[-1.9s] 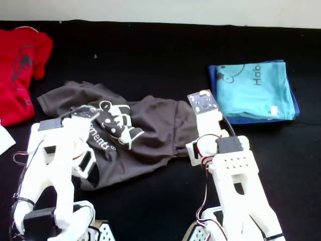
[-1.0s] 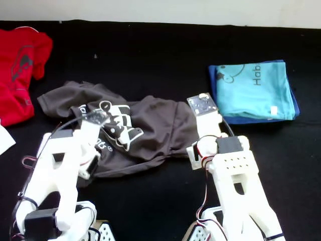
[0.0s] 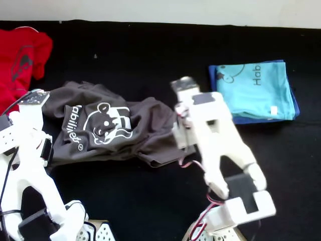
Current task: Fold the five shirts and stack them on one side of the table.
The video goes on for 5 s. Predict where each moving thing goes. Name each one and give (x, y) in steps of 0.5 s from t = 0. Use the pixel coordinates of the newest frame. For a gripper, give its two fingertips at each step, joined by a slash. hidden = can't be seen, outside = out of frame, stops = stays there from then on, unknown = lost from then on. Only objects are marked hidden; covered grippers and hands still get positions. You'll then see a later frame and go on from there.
dark gray T-shirt: (115, 127) (114, 127) (114, 126) (119, 123) (134, 112) (149, 112) (147, 131) (143, 141) (142, 143) (142, 140) (140, 138)
left gripper: (49, 168)/(44, 168) (49, 168)/(44, 168) (49, 168)/(44, 168) (53, 166)/(48, 165) (58, 138)/(52, 137) (62, 110)/(56, 109) (75, 146)/(69, 144) (87, 184)/(76, 180) (97, 184)/(73, 175) (101, 154)/(77, 145) (97, 135)/(75, 127)
right gripper: (186, 145)/(203, 139) (175, 152)/(192, 145) (178, 146)/(183, 144) (197, 126)/(202, 124) (228, 92)/(234, 91) (250, 71)/(256, 70) (238, 94)/(245, 94) (225, 121)/(231, 121) (224, 126)/(230, 126) (223, 125)/(229, 125) (221, 120)/(227, 120)

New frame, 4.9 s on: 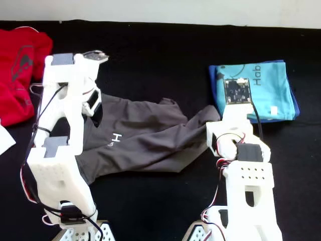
dark gray T-shirt: (140, 138) (140, 138) (142, 138) (142, 137) (146, 131) (148, 110) (152, 102) (155, 124) (150, 137) (140, 138) (131, 140)
left gripper: (97, 127)/(76, 119) (94, 167)/(71, 158) (93, 177)/(76, 170) (83, 173)/(76, 170) (73, 148)/(67, 146) (60, 116)/(54, 114) (54, 110)/(47, 107) (61, 137)/(55, 135) (63, 151)/(55, 149) (58, 148)/(47, 147) (53, 145)/(38, 146)
right gripper: (221, 120)/(227, 120) (221, 120)/(227, 120) (221, 121)/(227, 121) (221, 121)/(227, 121) (226, 109)/(232, 109) (245, 70)/(251, 70) (260, 48)/(269, 48) (249, 61)/(257, 60) (226, 76)/(234, 75) (205, 85)/(212, 83) (184, 94)/(189, 92)

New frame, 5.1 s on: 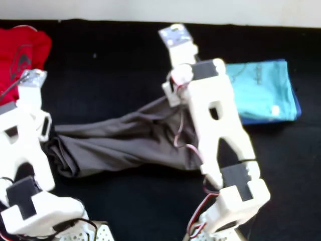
dark gray T-shirt: (129, 141) (128, 141) (128, 141) (127, 135) (125, 122) (123, 108) (125, 93) (127, 86) (120, 110) (113, 135) (110, 149)
left gripper: (52, 144)/(36, 145) (53, 136)/(33, 138) (57, 135)/(43, 135) (52, 129)/(47, 129) (37, 119)/(31, 119) (21, 109)/(15, 108) (12, 82)/(6, 82) (6, 63)/(1, 63) (14, 93)/(9, 94) (21, 123)/(16, 124) (26, 144)/(20, 145)
right gripper: (180, 95)/(185, 93) (177, 96)/(182, 94) (177, 96)/(182, 94) (183, 85)/(189, 83) (198, 59)/(205, 57) (213, 32)/(221, 30) (239, 22)/(248, 20) (256, 24)/(267, 23) (225, 63)/(240, 60) (194, 103)/(214, 97) (168, 127)/(188, 120)

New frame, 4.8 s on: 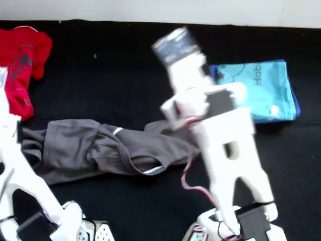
dark gray T-shirt: (109, 149) (112, 148) (114, 146) (122, 142) (133, 135) (131, 136) (130, 142) (135, 150) (137, 152) stops
left gripper: (26, 142)/(20, 143) (26, 149)/(21, 150) (27, 156)/(22, 157) (35, 162)/(30, 163) (47, 165)/(42, 165) (44, 167)/(39, 166) (42, 168)/(36, 168) (47, 167)/(42, 166) (50, 167)/(45, 167) (51, 169)/(46, 168) (53, 170)/(48, 169)
right gripper: (175, 127)/(198, 118) (158, 127)/(174, 121) (141, 128)/(150, 124) (148, 121)/(153, 119) (170, 105)/(175, 103) (158, 100)/(166, 97) (157, 126)/(170, 119) (176, 171)/(192, 163) (163, 170)/(178, 160) (141, 157)/(156, 147) (122, 148)/(136, 137)

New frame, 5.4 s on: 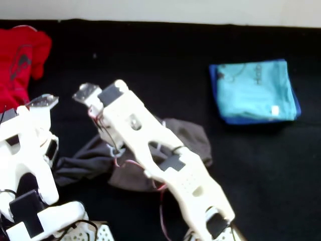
dark gray T-shirt: (139, 153) (139, 153) (139, 153) (139, 153) (136, 148) (139, 125) (146, 108) (161, 99) (176, 90) (177, 115) (177, 135)
left gripper: (53, 170)/(48, 169) (54, 170)/(49, 169) (54, 170)/(49, 169) (54, 170)/(49, 169) (54, 170)/(49, 169) (38, 143)/(32, 142) (26, 123)/(20, 122) (21, 113)/(14, 112) (16, 103)/(8, 102) (14, 119)/(6, 118) (15, 130)/(6, 129)
right gripper: (118, 150)/(132, 139) (125, 159)/(138, 148) (133, 159)/(145, 148) (133, 158)/(137, 155) (135, 130)/(140, 126) (184, 74)/(191, 72) (227, 34)/(236, 33) (263, 18)/(273, 17) (298, 1)/(311, 1) (310, 41)/(316, 42) (317, 62)/(320, 64)

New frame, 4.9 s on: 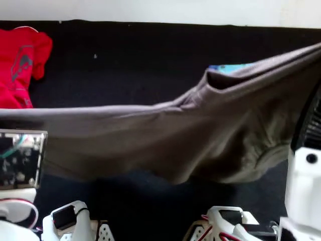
dark gray T-shirt: (178, 136) (173, 133) (130, 95) (132, 97) (133, 99) (134, 100) (133, 97) (131, 96) (131, 100) (133, 105) (136, 112)
left gripper: (13, 132)/(4, 132) (21, 122)/(13, 121) (20, 73)/(14, 71) (28, 77)/(23, 76) (37, 82)/(32, 80) (46, 86)/(41, 84) (44, 78)/(40, 77) (45, 74)/(40, 74) (48, 78)/(43, 78) (52, 87)/(47, 87) (58, 103)/(53, 102)
right gripper: (319, 73)/(320, 75) (307, 19)/(319, 19) (228, 1)/(234, 1) (219, 4)/(225, 4) (211, 8)/(217, 7) (203, 11)/(208, 10) (198, 4)/(204, 4) (193, 3)/(199, 2) (188, 16)/(193, 14) (187, 31)/(195, 29) (191, 40)/(205, 37)

